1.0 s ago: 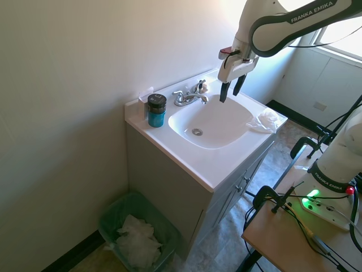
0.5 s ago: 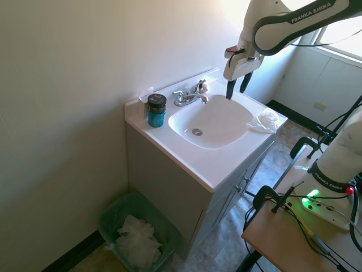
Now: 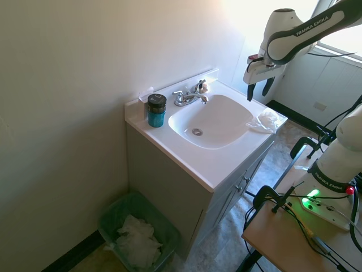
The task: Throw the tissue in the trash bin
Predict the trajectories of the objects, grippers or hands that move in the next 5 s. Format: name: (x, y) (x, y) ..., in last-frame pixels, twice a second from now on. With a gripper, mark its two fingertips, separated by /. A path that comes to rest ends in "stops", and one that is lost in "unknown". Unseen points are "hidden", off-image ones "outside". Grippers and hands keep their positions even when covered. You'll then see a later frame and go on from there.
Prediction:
crumpled white tissue: (265, 121) (265, 121) (265, 121) (264, 121) (262, 122) (259, 120) (251, 112) (224, 102) (183, 115) (165, 136) (148, 158)
gripper: (265, 95)/(251, 100) (274, 107)/(261, 112) (275, 113)/(262, 117) (271, 113)/(259, 118) (266, 115)/(260, 117) (262, 116)/(261, 116) (252, 102)/(252, 102) (220, 89)/(220, 89) (179, 101)/(179, 101) (143, 133)/(143, 133) (133, 151)/(133, 151)

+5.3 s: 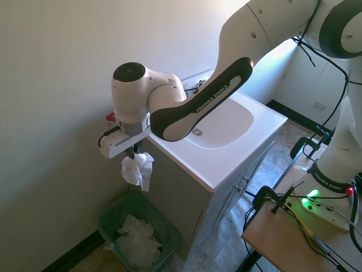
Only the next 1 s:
crumpled white tissue: (138, 170) (139, 224) (139, 233)
gripper: (135, 154)/(134, 155) (139, 155)/(130, 160) (137, 140)/(119, 149)

